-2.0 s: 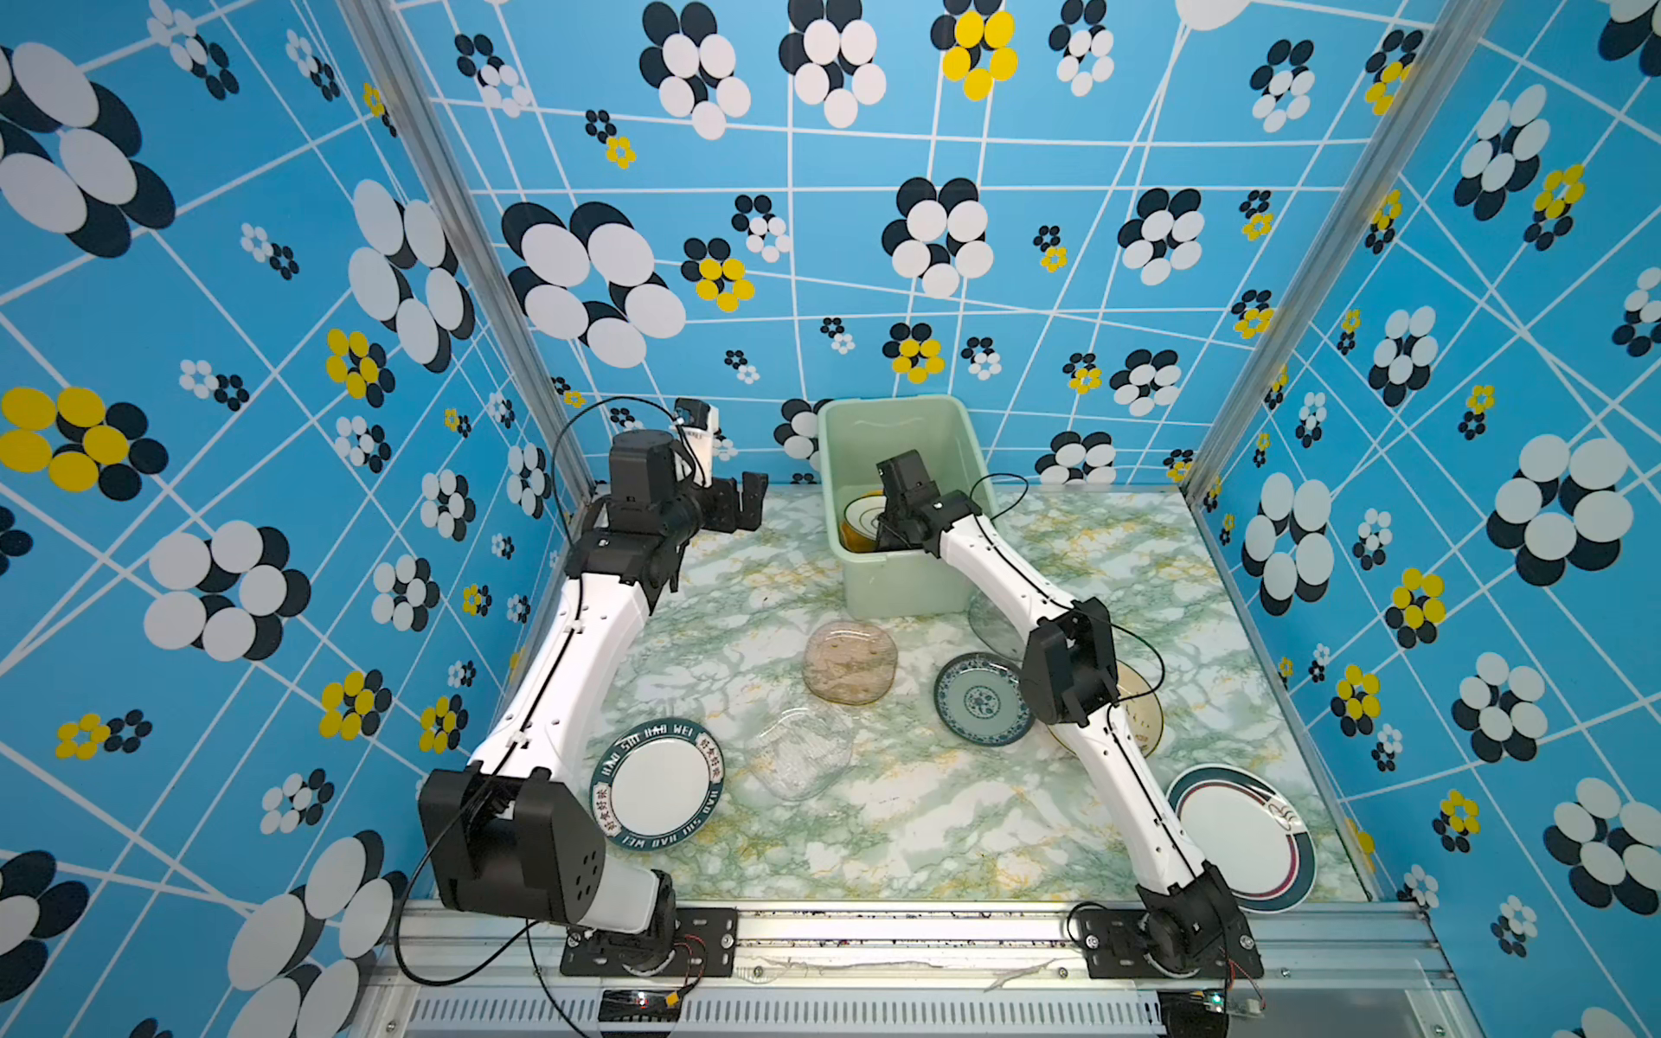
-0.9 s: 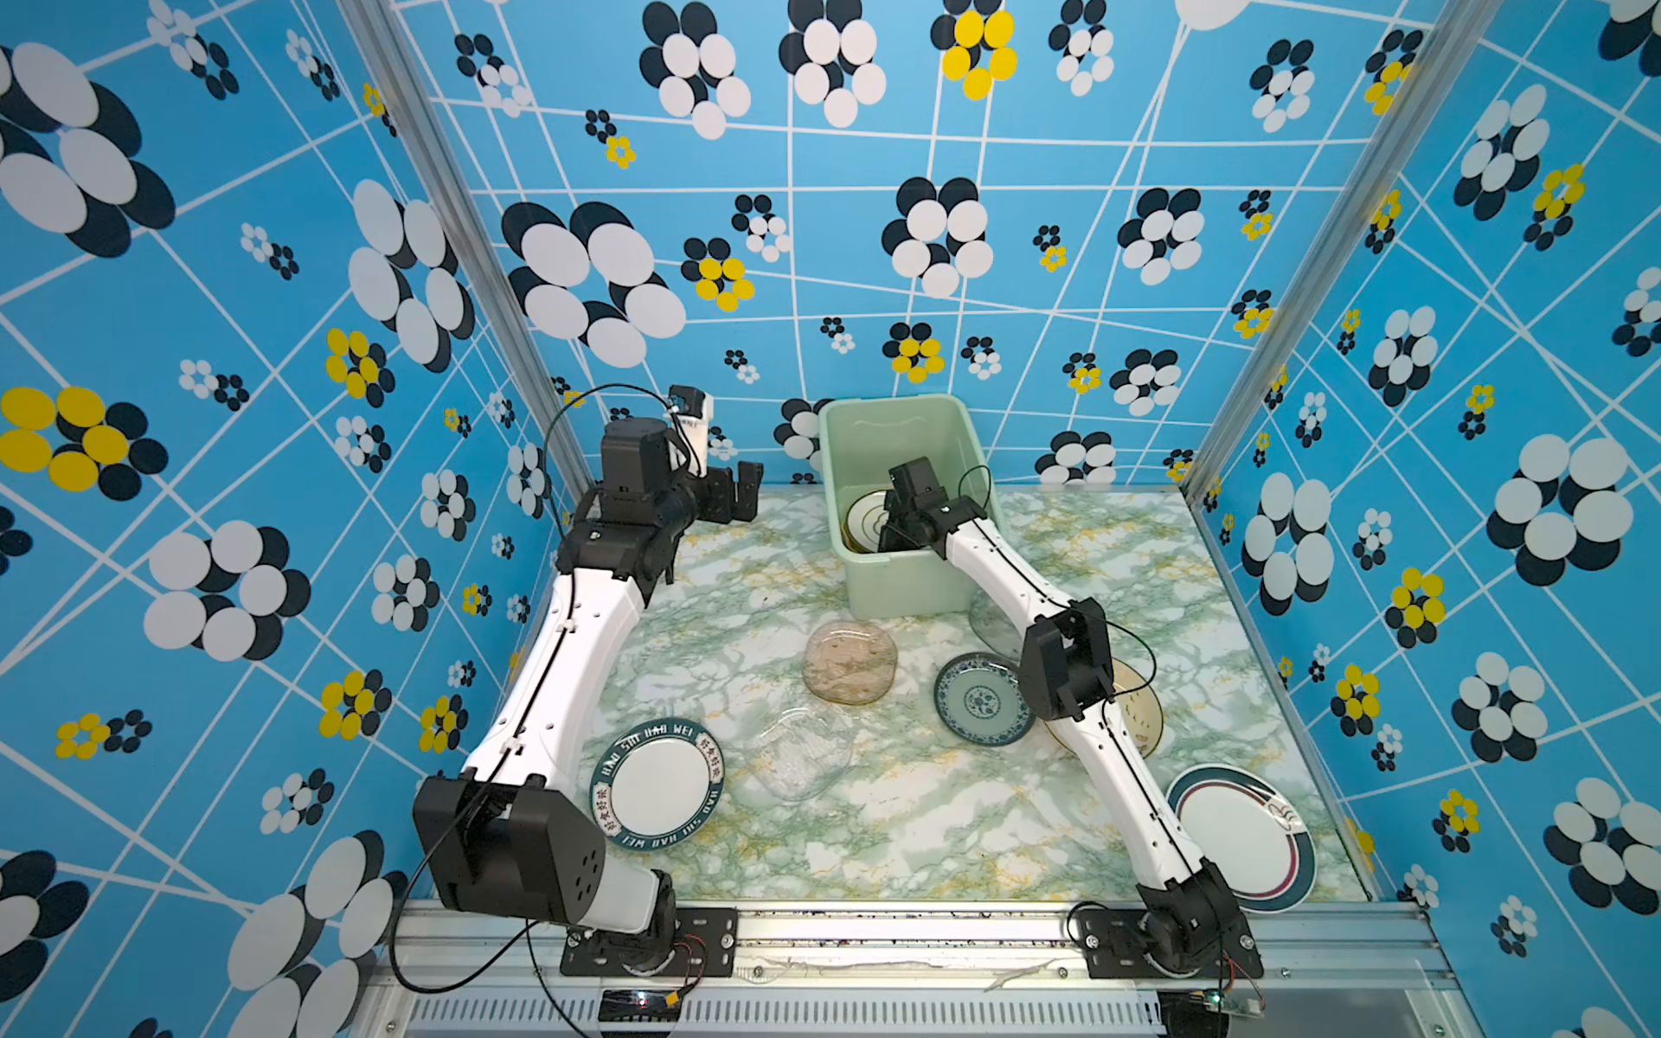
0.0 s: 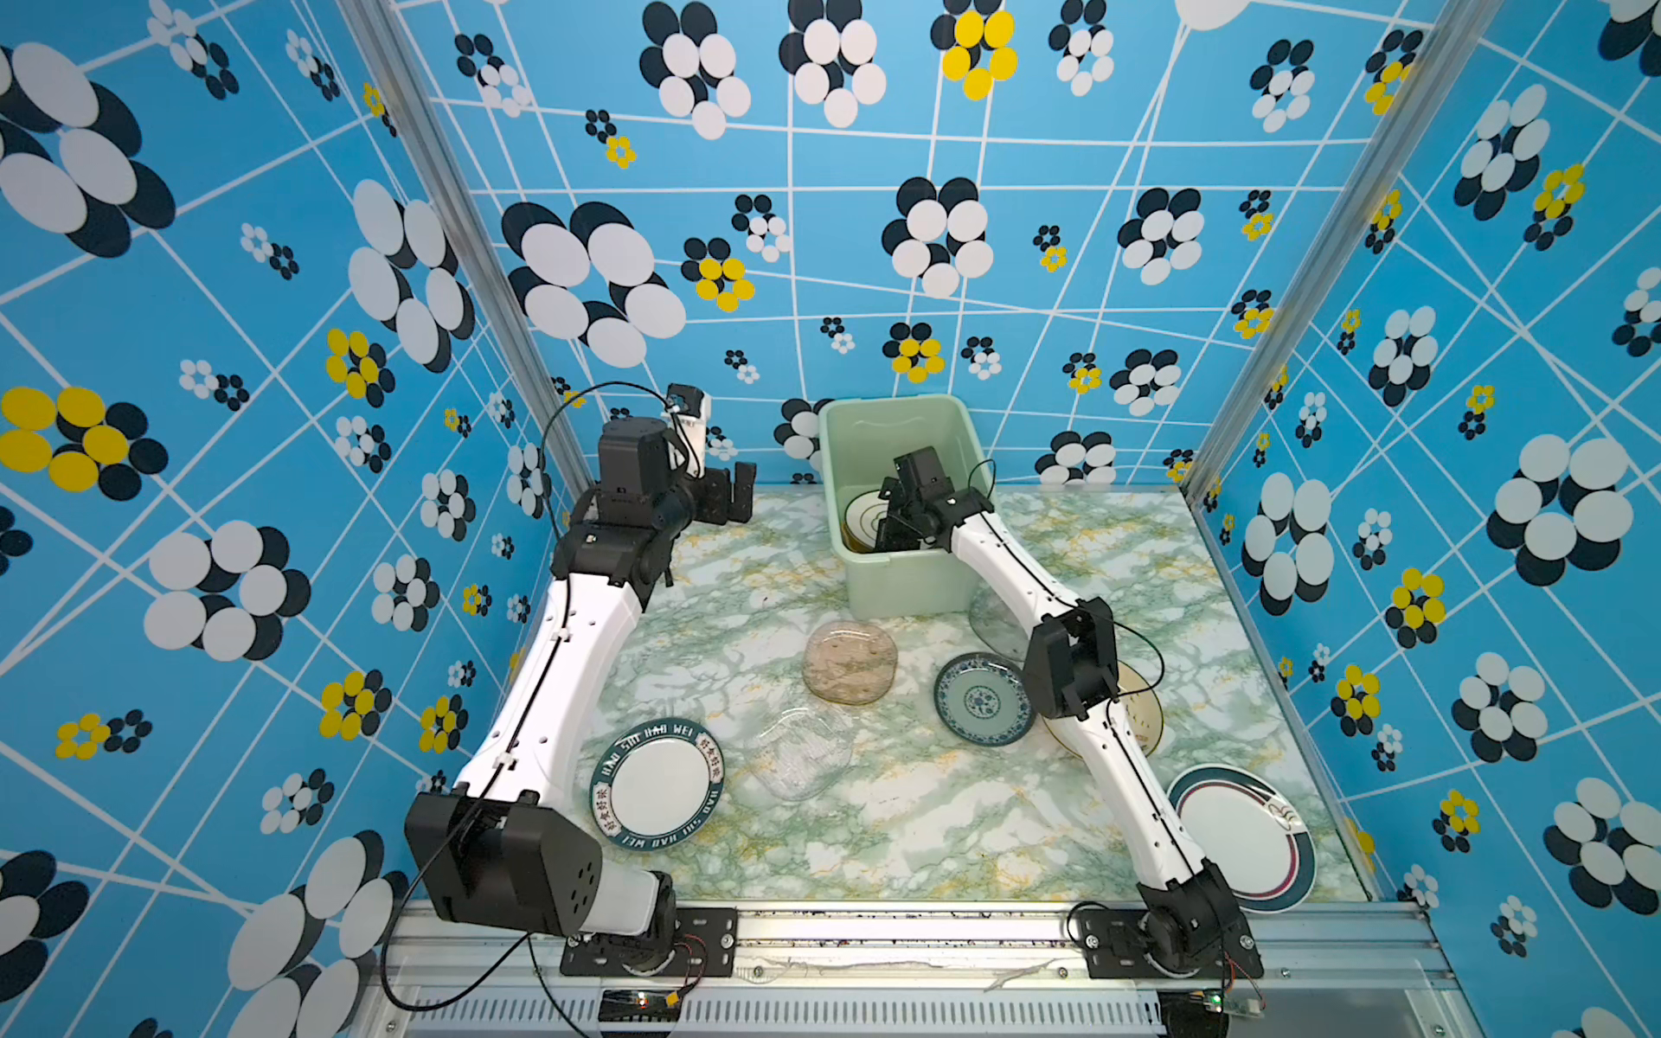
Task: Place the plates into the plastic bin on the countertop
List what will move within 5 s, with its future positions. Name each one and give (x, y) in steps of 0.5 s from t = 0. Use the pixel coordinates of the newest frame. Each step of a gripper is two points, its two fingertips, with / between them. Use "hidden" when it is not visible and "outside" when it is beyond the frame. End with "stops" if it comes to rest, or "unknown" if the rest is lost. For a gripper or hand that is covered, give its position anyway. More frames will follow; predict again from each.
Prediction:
robot's left gripper: (684, 456)/(754, 469) (696, 454)/(767, 468) (693, 459)/(765, 472) (673, 464)/(743, 455) (663, 535)/(726, 501) (610, 703)/(681, 655) (612, 784)/(676, 727) (605, 795)/(664, 735) (587, 813)/(627, 741) (574, 818)/(610, 746) (595, 828)/(620, 755)
robot's right gripper: (882, 498)/(873, 550) (879, 474)/(869, 529) (879, 454)/(867, 511) (882, 390)/(880, 453) (902, 412)/(930, 451) (806, 622)/(841, 635) (725, 691)/(768, 696) (693, 670)/(737, 676) (697, 692)/(739, 698) (700, 704)/(741, 703) (695, 729)/(730, 728)

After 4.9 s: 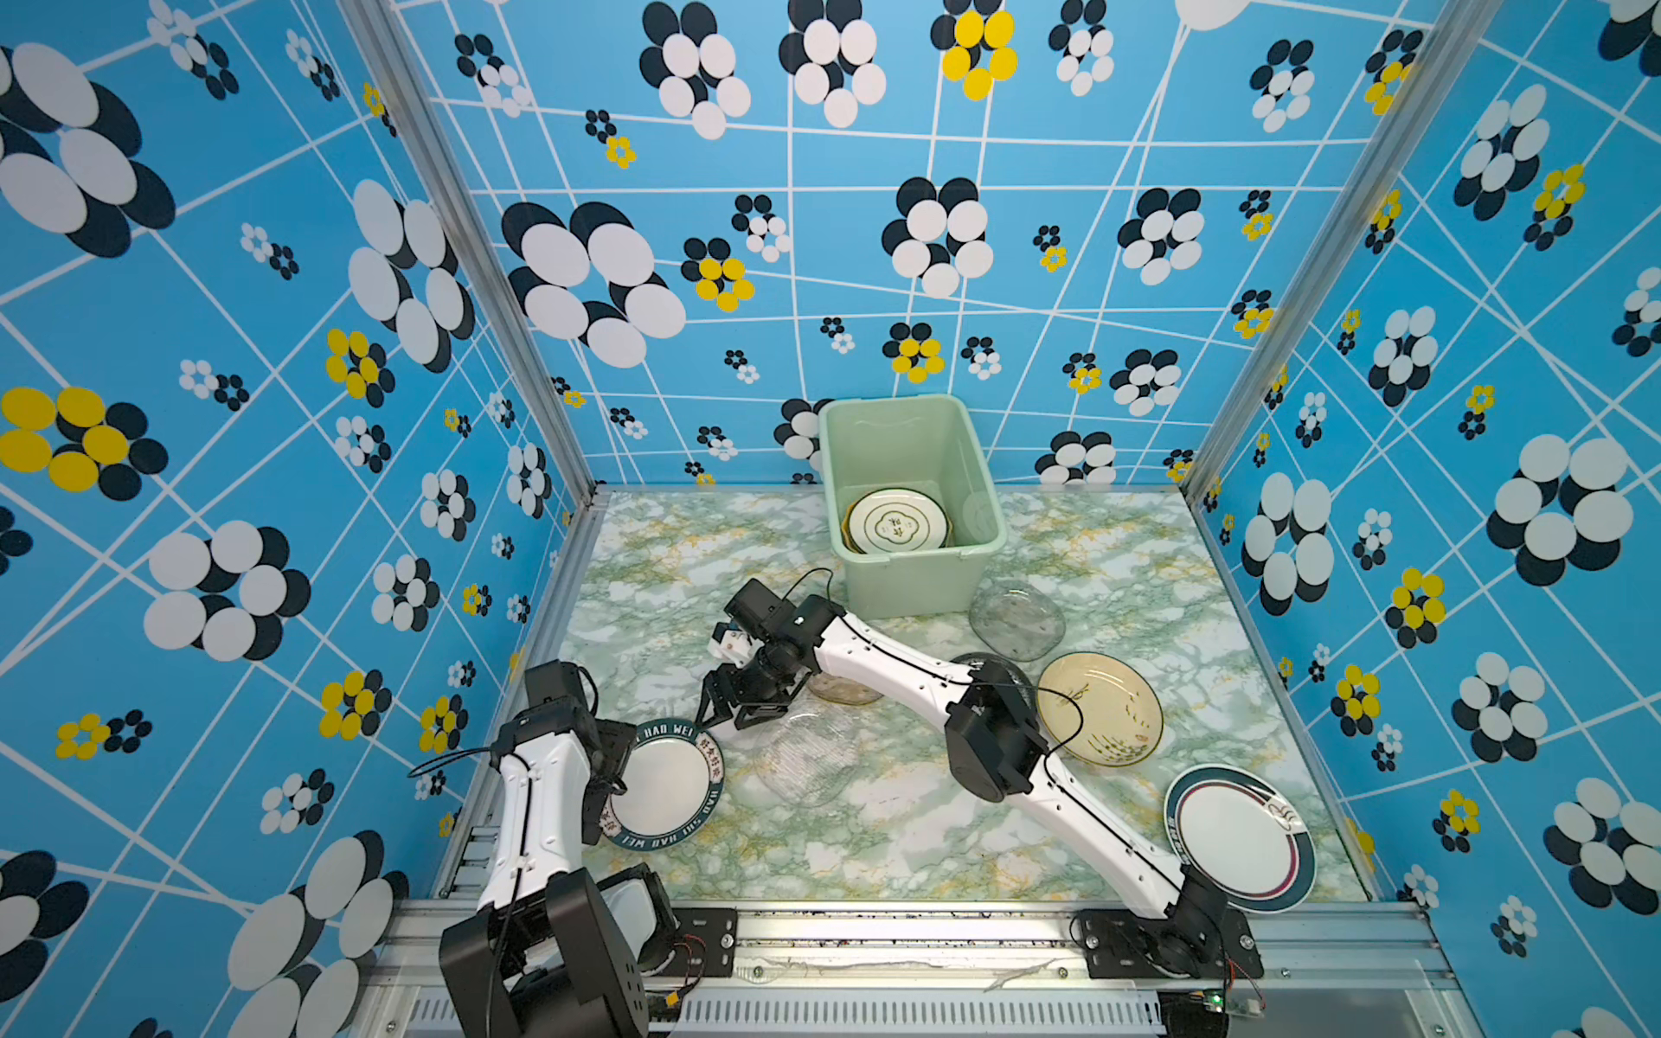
white plate with lettered green rim: (657, 784) (653, 784) (645, 788) (647, 770) (691, 667) (754, 558) (817, 480) (875, 446) (901, 446) (906, 473) (906, 491)
robot's left gripper: (591, 828)/(618, 756) (603, 822)/(625, 750) (608, 816)/(630, 745) (609, 781)/(632, 711) (620, 632)/(651, 568) (654, 546)/(694, 497) (680, 537)/(734, 515) (755, 535)/(821, 555) (785, 529)/(848, 578) (804, 529)/(865, 572) (803, 526)/(864, 568)
robot's right gripper: (697, 727)/(735, 726) (687, 741)/(710, 743) (691, 747)/(696, 747) (696, 742)/(698, 742) (737, 651)/(738, 651) (818, 531)/(820, 531) (878, 478)/(880, 479) (925, 460)/(927, 462) (946, 463)/(946, 464) (938, 488)/(938, 490) (932, 504)/(933, 505)

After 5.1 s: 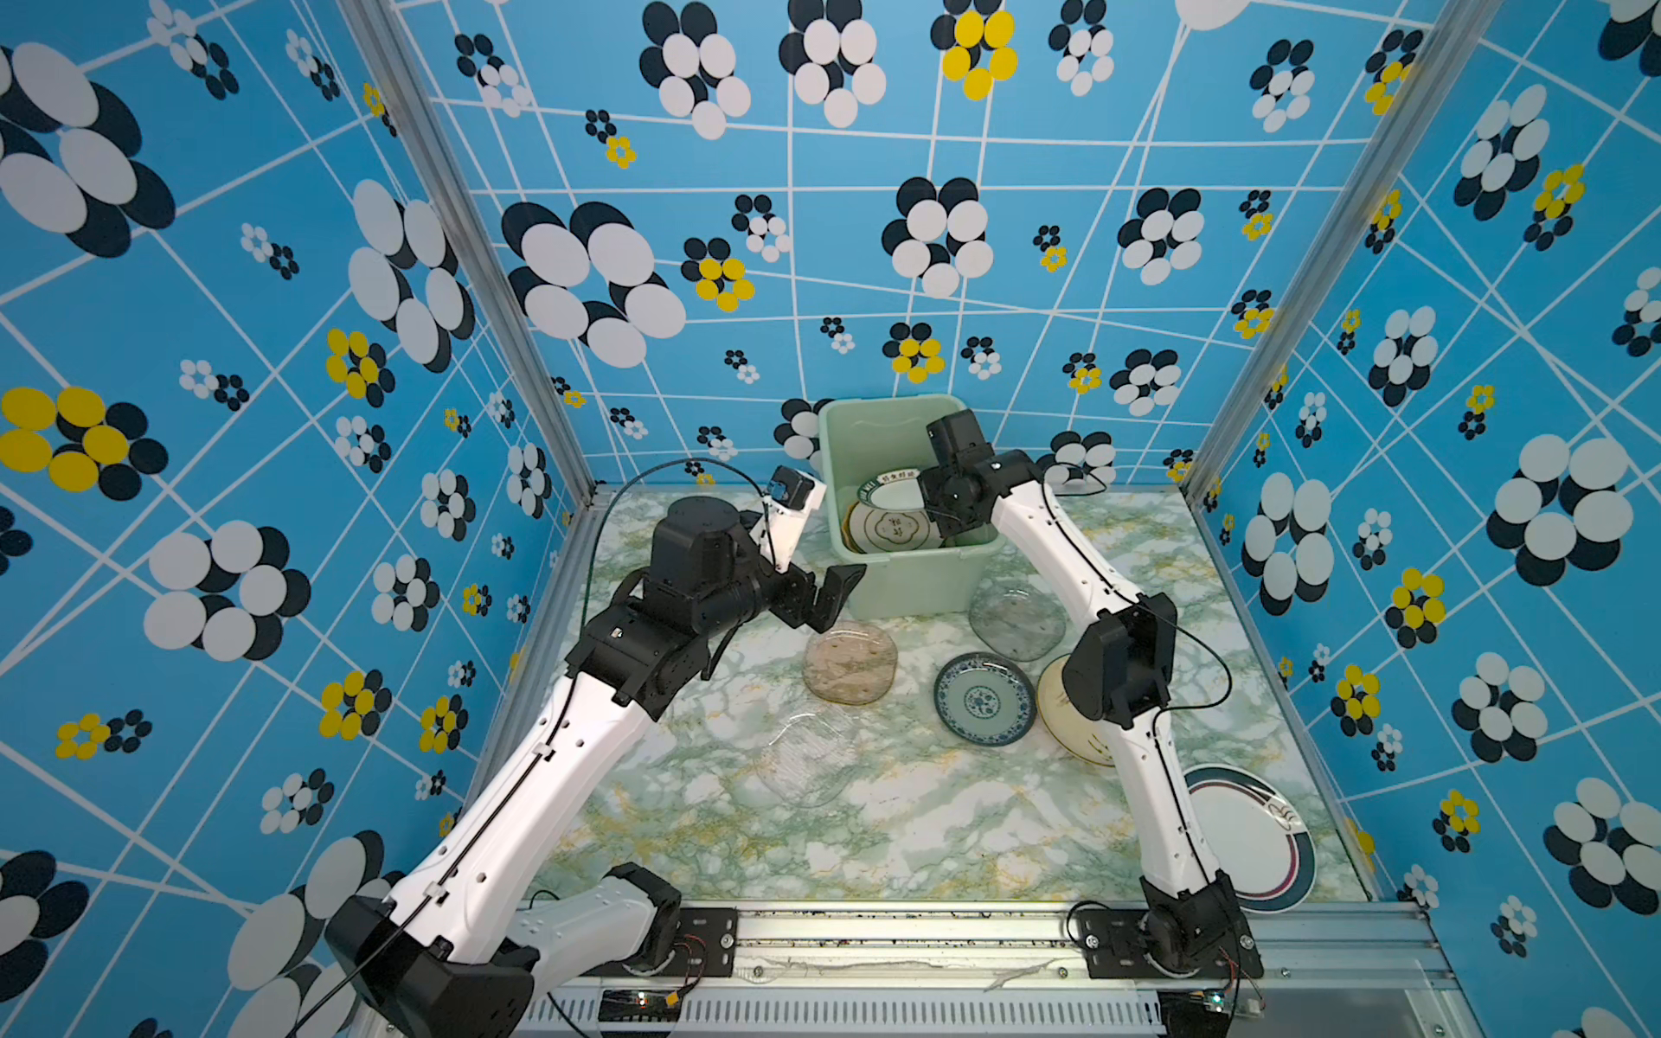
white plate with lettered green rim: (906, 493) (906, 488) (895, 481) (887, 493) (889, 511) (892, 524) stops
robot's left gripper: (802, 527)/(864, 569) (797, 527)/(859, 570) (792, 531)/(855, 574) (784, 537)/(848, 581) (784, 540)/(847, 584) (777, 541)/(841, 583) (773, 547)/(836, 587) (768, 548)/(832, 584) (646, 533)/(725, 530) (734, 548)/(797, 540) (952, 698)/(1013, 693)
robot's right gripper: (933, 504)/(934, 506) (932, 501)/(932, 502) (920, 494)/(920, 495) (903, 512)/(903, 514) (902, 535)/(902, 536) (905, 531)/(905, 549) (906, 536)/(905, 562) (903, 515)/(904, 568) (906, 447)/(929, 509) (982, 500)/(1043, 538) (1113, 540)/(1161, 575)

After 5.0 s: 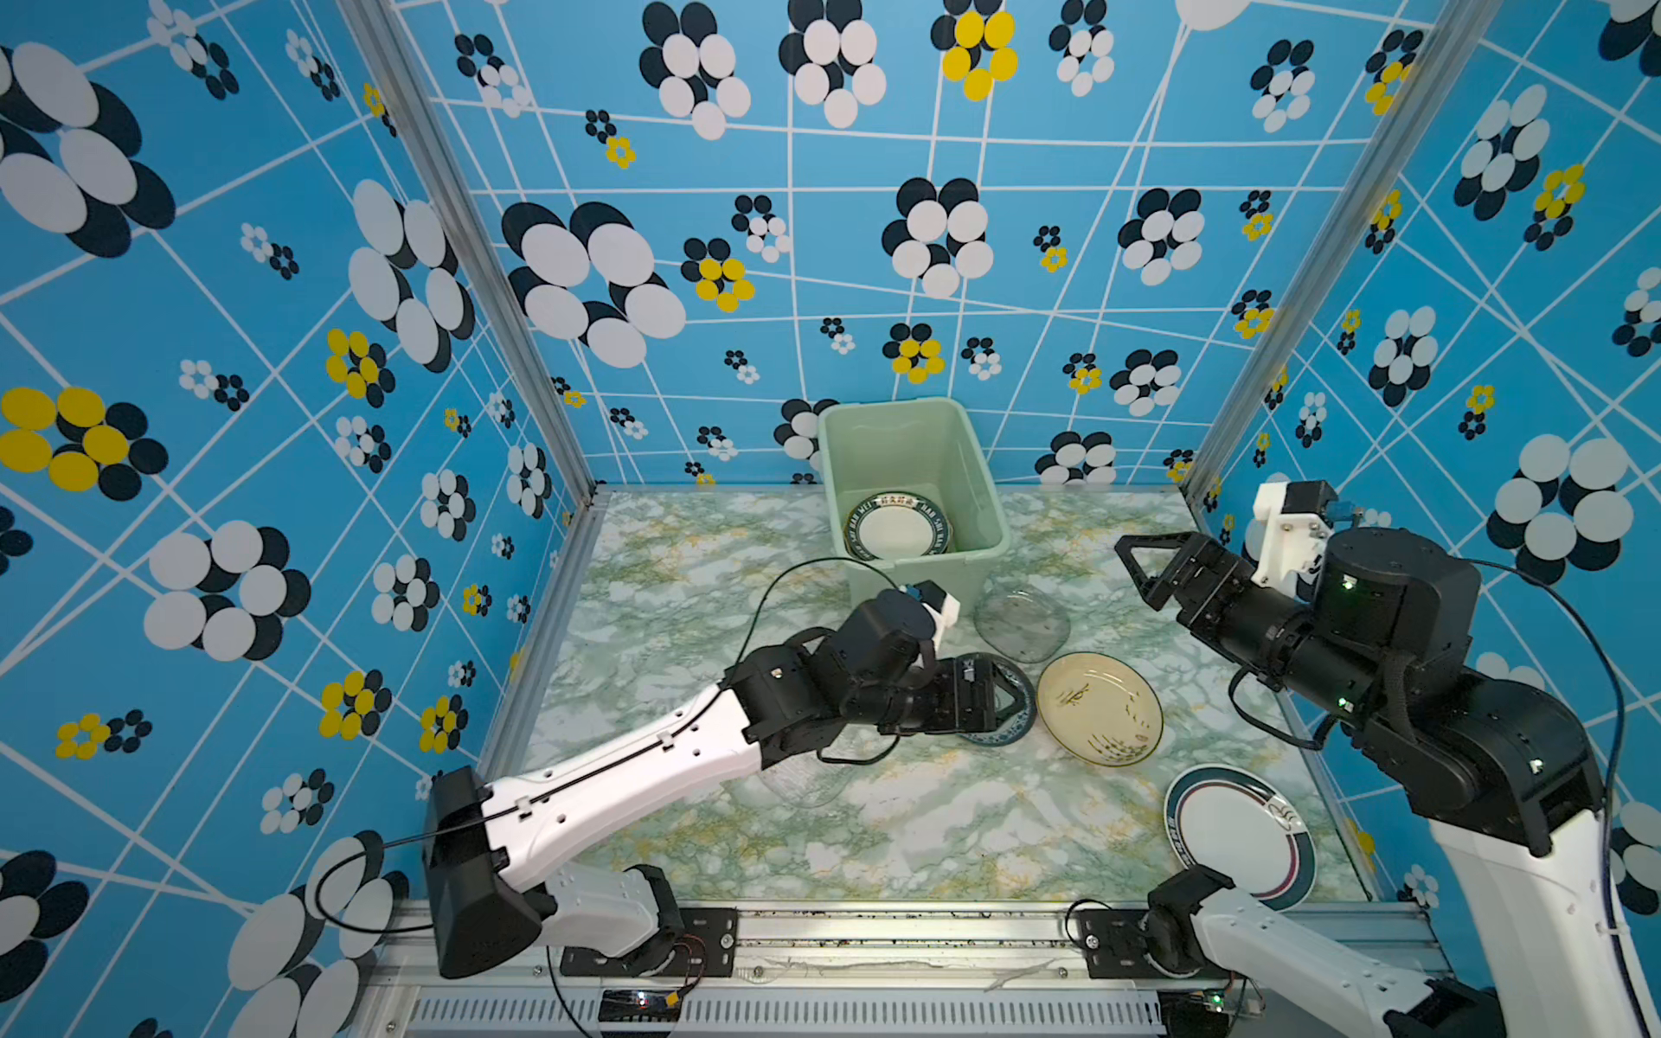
white plate with red and teal rim: (1238, 838) (1238, 838) (1238, 838) (1238, 838) (1238, 838) (1238, 838) (1240, 838) (1241, 824) (1232, 767) (1180, 675) (1073, 565)
robot's left gripper: (963, 708)/(1025, 702) (1081, 802)/(1145, 794) (1119, 816)/(1173, 807) (1143, 822)/(1190, 813) (1163, 827)/(1183, 823) (1176, 832)/(1180, 831) (1177, 830)/(1180, 830) (1176, 817)/(1180, 817) (1175, 768)/(1178, 767) (1128, 696)/(1131, 694) (1024, 563)/(1027, 562)
robot's right gripper: (1120, 543)/(1171, 581) (1218, 667)/(1290, 733) (1159, 647)/(1228, 704) (1137, 619)/(1200, 674) (1159, 615)/(1220, 674) (1176, 623)/(1233, 687) (1183, 630)/(1240, 695) (1186, 629)/(1243, 695) (1156, 597)/(1206, 654) (1130, 545)/(1166, 594) (1114, 507)/(1135, 548)

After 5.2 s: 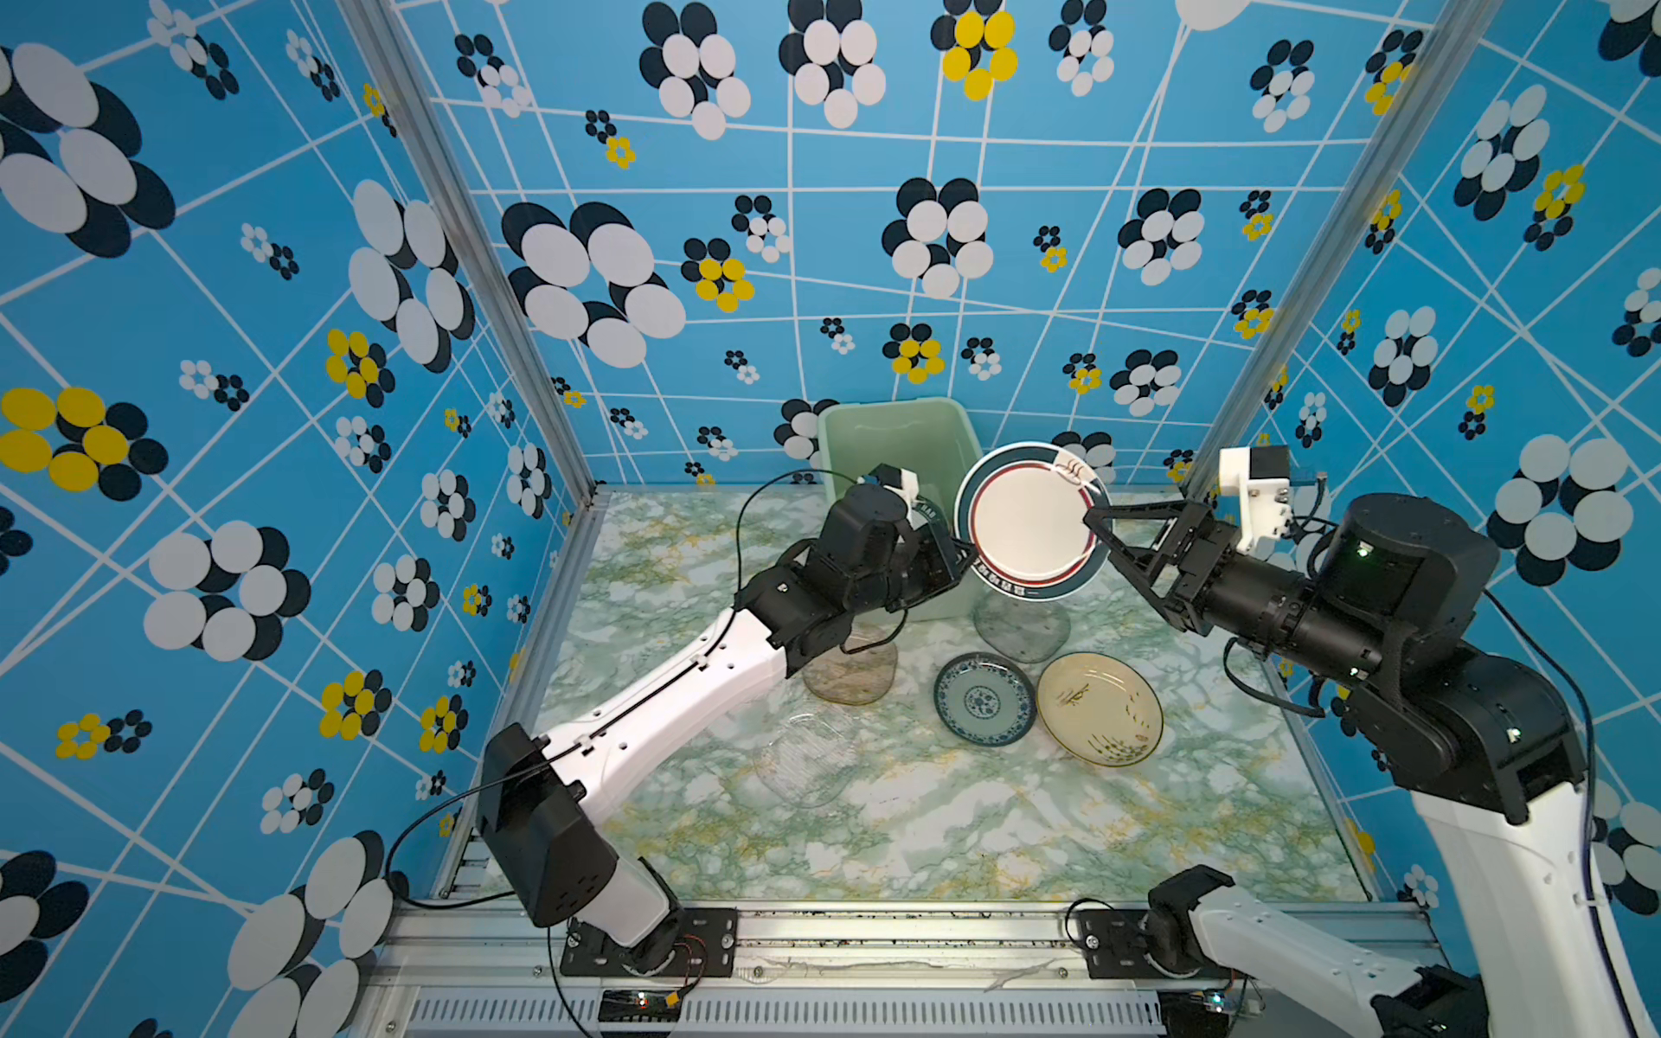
white plate with red and teal rim: (1030, 522) (934, 509) (924, 535) (929, 530) (935, 528) (945, 532) (935, 503) (924, 467) (895, 480) (893, 493) (893, 507)
robot's left gripper: (973, 552)/(976, 550) (875, 548)/(878, 547) (867, 570)/(870, 568) (870, 571)/(872, 569) (880, 571)/(882, 568) (889, 572)/(891, 569) (846, 565)/(874, 532) (752, 544)/(806, 534) (737, 545)/(803, 547) stops
robot's right gripper: (1086, 514)/(1109, 551) (1052, 557)/(1076, 580) (1007, 536)/(1025, 558) (985, 540)/(995, 556) (978, 528)/(981, 537) (973, 538)/(974, 541) (990, 535)/(992, 539) (946, 480)/(948, 485) (911, 491)/(912, 496) (908, 502)/(909, 506) (902, 520)/(903, 524)

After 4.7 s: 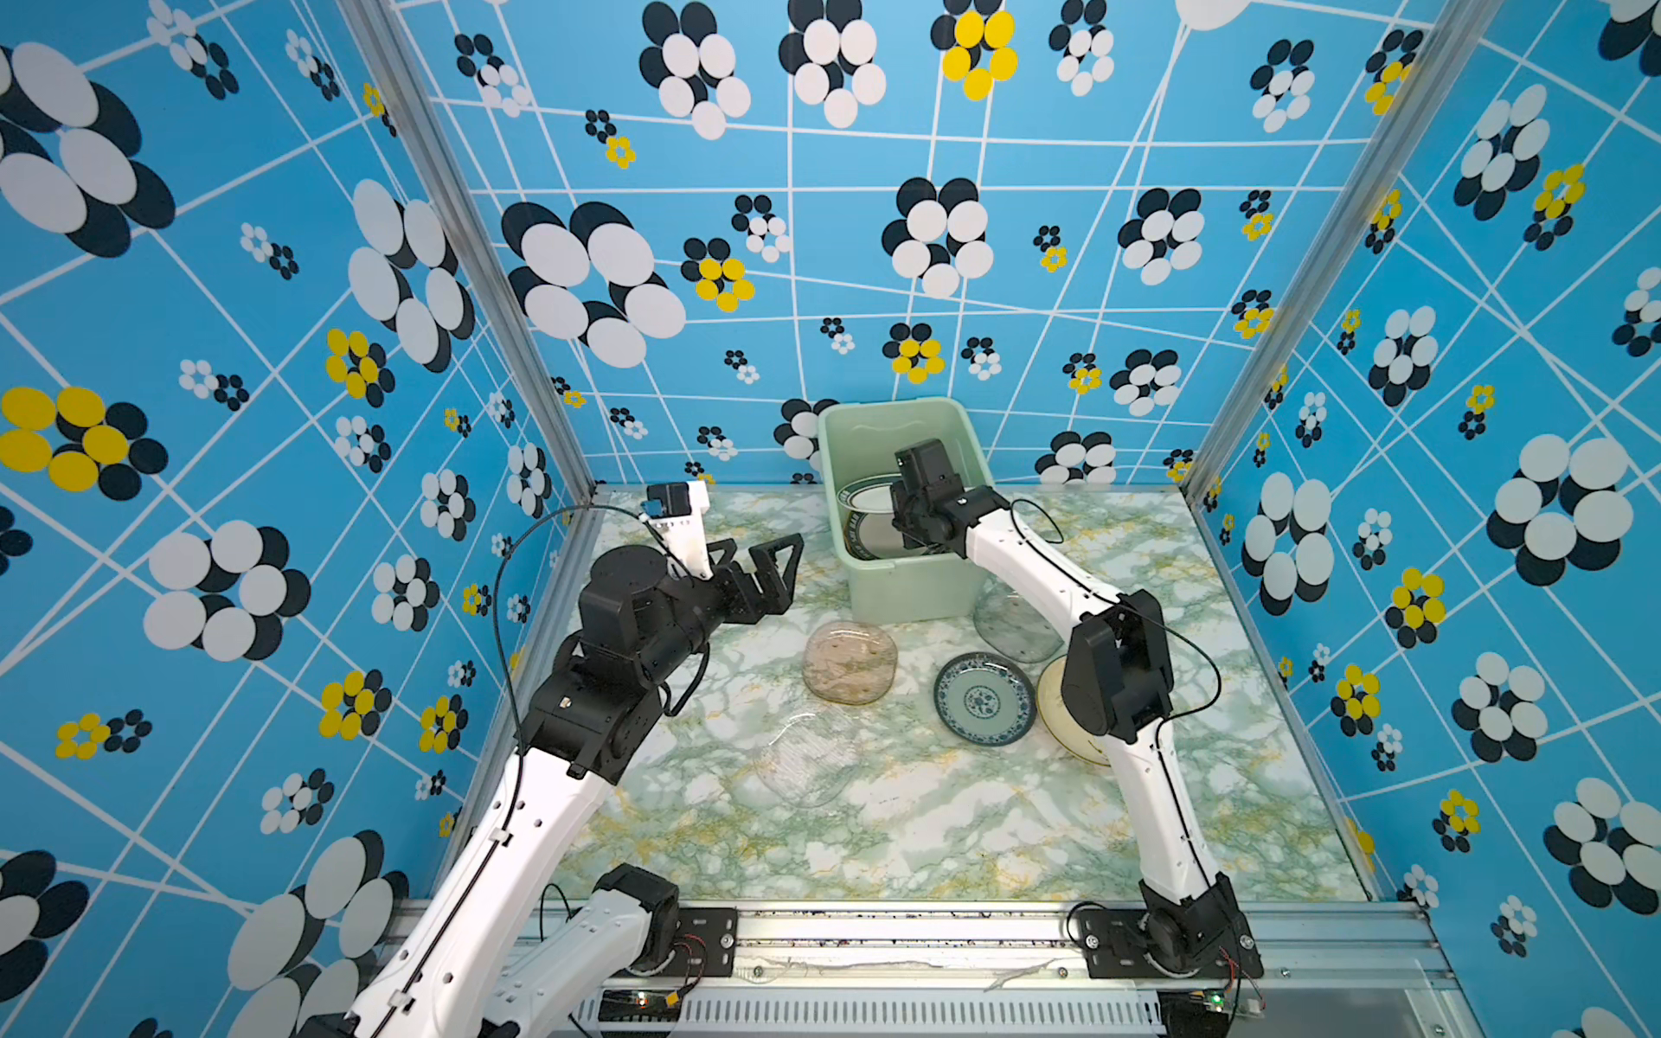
white plate with red and teal rim: (890, 496) (895, 514) (898, 521) (901, 532) stops
robot's left gripper: (736, 543)/(799, 539) (740, 544)/(803, 540) (737, 546)/(800, 539) (737, 547)/(799, 538) (738, 550)/(800, 540) (741, 555)/(803, 544) (734, 556)/(796, 543) (720, 563)/(783, 549) (728, 540)/(788, 532) (869, 570)/(927, 583) (983, 633)/(1050, 652)
robot's right gripper: (904, 504)/(904, 508) (902, 529)/(903, 533) (902, 530)/(904, 546) (900, 524)/(904, 564) (899, 526)/(903, 580) (895, 534)/(899, 588) (897, 529)/(906, 582) (888, 502)/(901, 558) (872, 447)/(912, 501) (998, 552)/(1048, 592) (1096, 645)/(1137, 700)

